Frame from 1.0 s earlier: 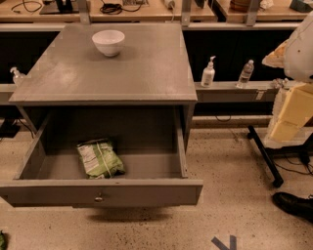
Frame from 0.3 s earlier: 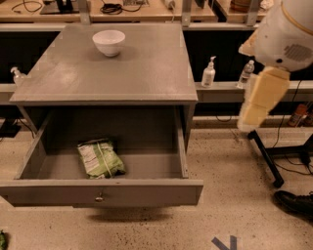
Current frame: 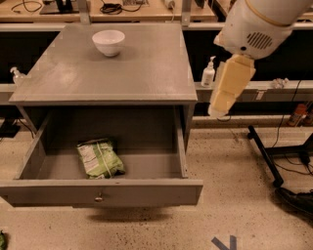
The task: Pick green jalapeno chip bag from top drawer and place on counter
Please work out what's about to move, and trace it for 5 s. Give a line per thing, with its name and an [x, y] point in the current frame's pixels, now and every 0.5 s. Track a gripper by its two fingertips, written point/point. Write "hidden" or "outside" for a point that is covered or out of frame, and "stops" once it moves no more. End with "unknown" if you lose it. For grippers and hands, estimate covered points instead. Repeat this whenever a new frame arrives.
robot gripper: [216, 114]/[213, 108] [210, 114]/[207, 108] [174, 123]/[172, 117] [141, 133]/[140, 127] [136, 135]/[135, 129] [118, 159]/[116, 152] [101, 171]/[100, 162] [87, 175]/[88, 164] [80, 172]/[82, 161] [88, 173]/[91, 162] [97, 172]/[99, 162]

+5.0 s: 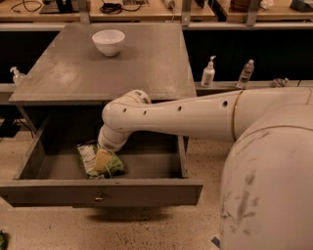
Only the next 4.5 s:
green jalapeno chip bag: [100, 159] [100, 157] [92, 152] [79, 143] [65, 129] [76, 104] [87, 78] [102, 65] [125, 74] [123, 76]
robot gripper: [97, 172]/[99, 162] [103, 164]/[104, 159] [97, 157]/[97, 153] [86, 147]/[86, 143] [75, 130]/[74, 124] [84, 103]/[83, 98] [92, 76]/[92, 71] [105, 60]/[105, 57] [126, 69]/[125, 65] [123, 71]/[123, 64]

